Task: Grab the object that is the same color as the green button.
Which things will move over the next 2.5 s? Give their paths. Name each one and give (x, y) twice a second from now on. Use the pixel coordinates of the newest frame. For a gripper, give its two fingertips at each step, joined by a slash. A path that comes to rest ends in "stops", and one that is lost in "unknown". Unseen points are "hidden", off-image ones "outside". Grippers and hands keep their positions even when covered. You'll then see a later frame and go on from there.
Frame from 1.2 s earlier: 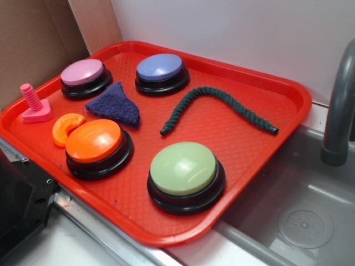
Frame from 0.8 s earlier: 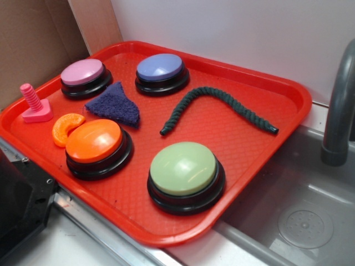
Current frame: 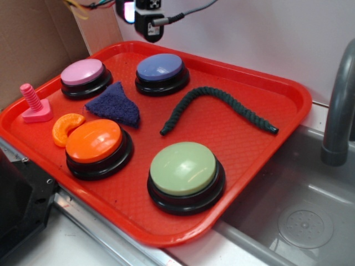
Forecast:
robot gripper: (153, 39)/(128, 22) (181, 58)/(189, 30) (190, 85)/(217, 52) (212, 112)/(240, 85) (222, 118)/(245, 94) (226, 115)/(242, 97)

